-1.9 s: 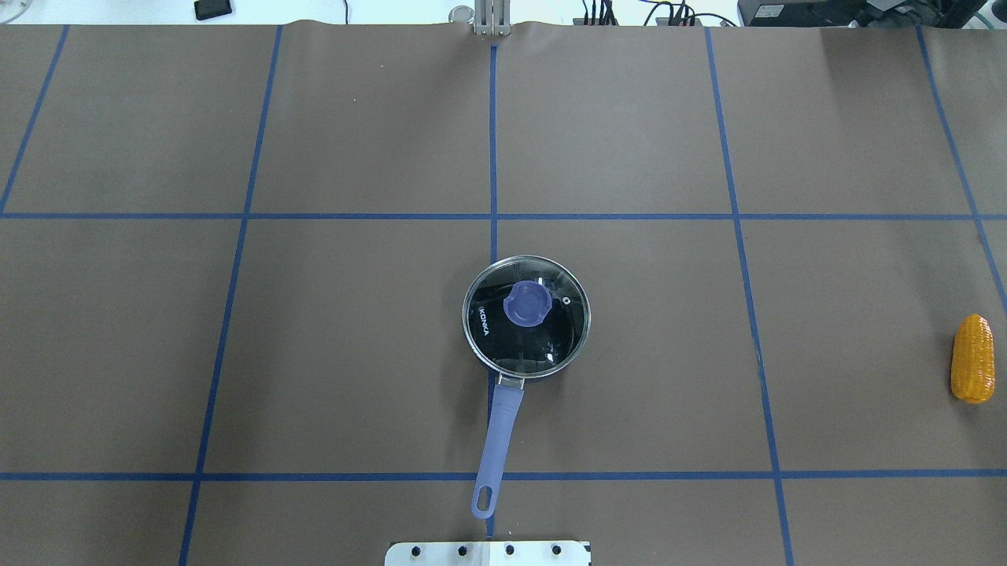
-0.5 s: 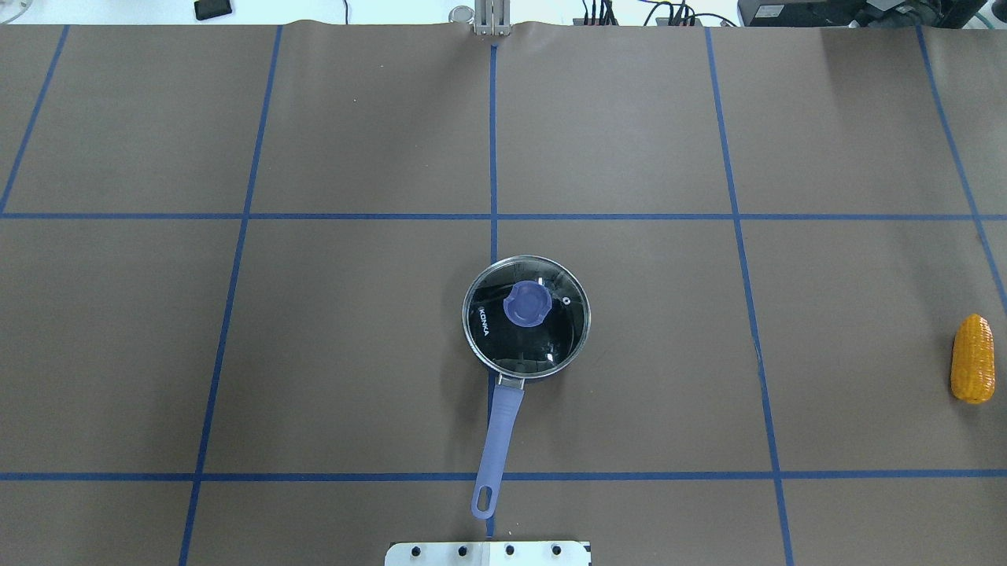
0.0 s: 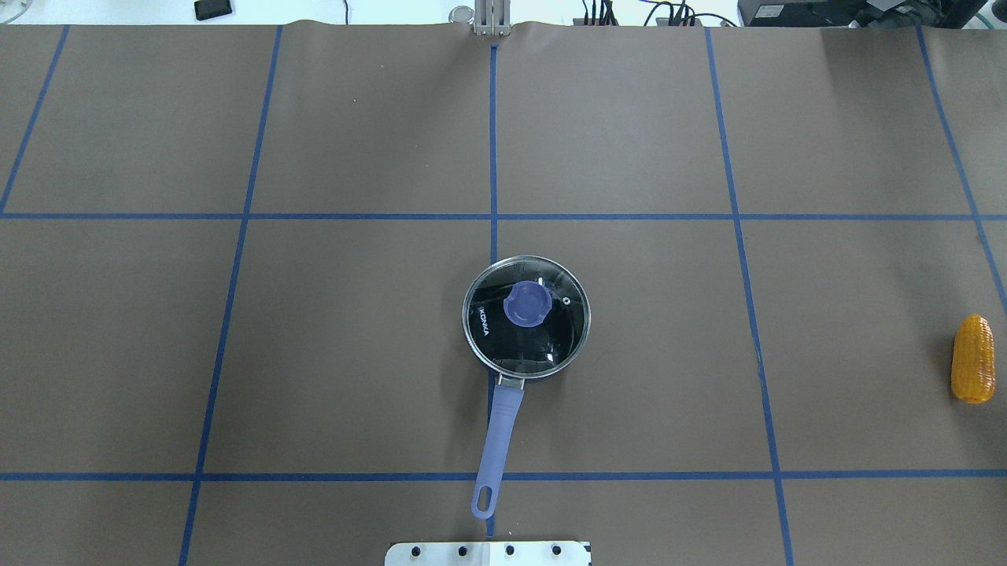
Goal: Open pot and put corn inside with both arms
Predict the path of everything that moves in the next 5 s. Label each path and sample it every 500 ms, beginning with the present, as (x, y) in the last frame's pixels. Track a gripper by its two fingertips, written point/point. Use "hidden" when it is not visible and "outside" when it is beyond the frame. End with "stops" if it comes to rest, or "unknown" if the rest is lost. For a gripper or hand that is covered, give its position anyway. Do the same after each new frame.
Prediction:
robot's left gripper: outside (116, 195)/(168, 212) (284, 224)/(349, 230) (401, 269)/(470, 269) (485, 291)/(554, 294) (489, 295)/(556, 304) (490, 294)/(556, 305) (497, 296)/(554, 308) stops

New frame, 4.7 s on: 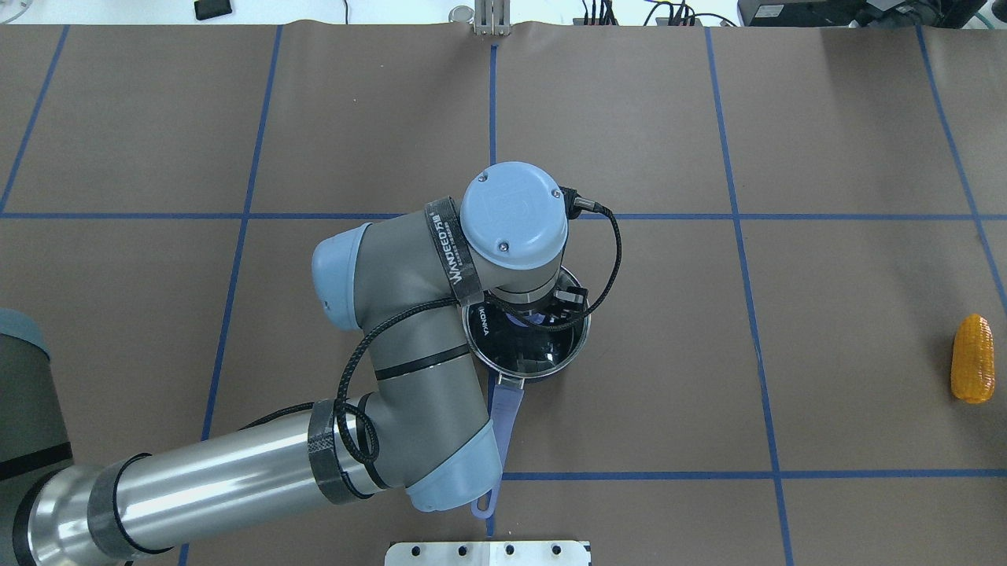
glass lid with blue knob: (526, 316) (522, 314) (519, 312) (510, 310) (363, 305) (220, 309) (133, 351) (113, 371) stops
robot's left gripper: (500, 299)/(553, 312) (504, 300)/(551, 311) (509, 299)/(553, 310) (488, 288)/(533, 303) (349, 269)/(388, 291) (190, 286)/(221, 314) (109, 328)/(132, 359) (84, 350)/(103, 381) (44, 303)/(78, 343) outside outside

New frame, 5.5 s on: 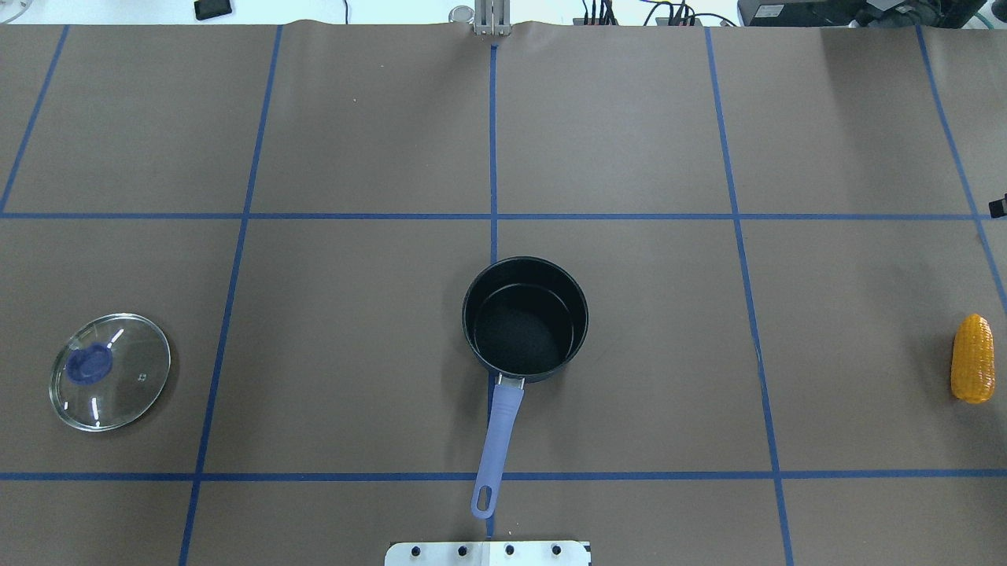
yellow corn cob: (972, 358) (972, 358) (972, 358) (972, 358) (969, 357) (877, 311) (730, 256) (600, 262) (530, 308) (525, 314) (521, 321)
robot's right gripper: (988, 211)/outside (961, 282)/outside (953, 321)/outside (947, 333)/(988, 333) (936, 331)/(958, 330) (845, 282)/(865, 282) (706, 218)/(726, 221) (560, 217)/(581, 223) (513, 276)/(536, 280) (500, 275)/(546, 283) (534, 215)/(597, 223)

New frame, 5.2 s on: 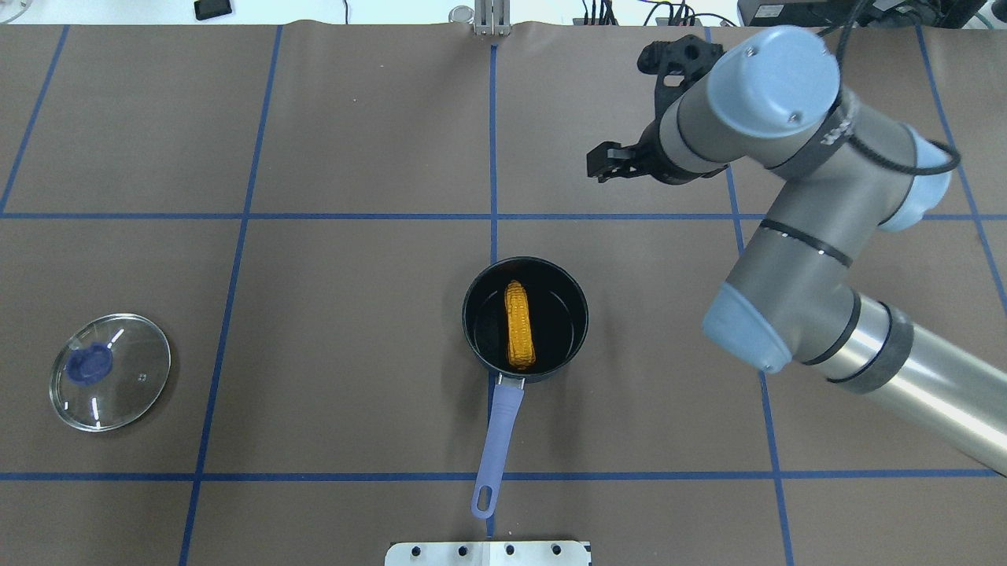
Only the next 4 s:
robot's right gripper: (598, 176)/(662, 177) (762, 115)/(825, 107) (942, 110)/(1002, 97) outside outside outside stops

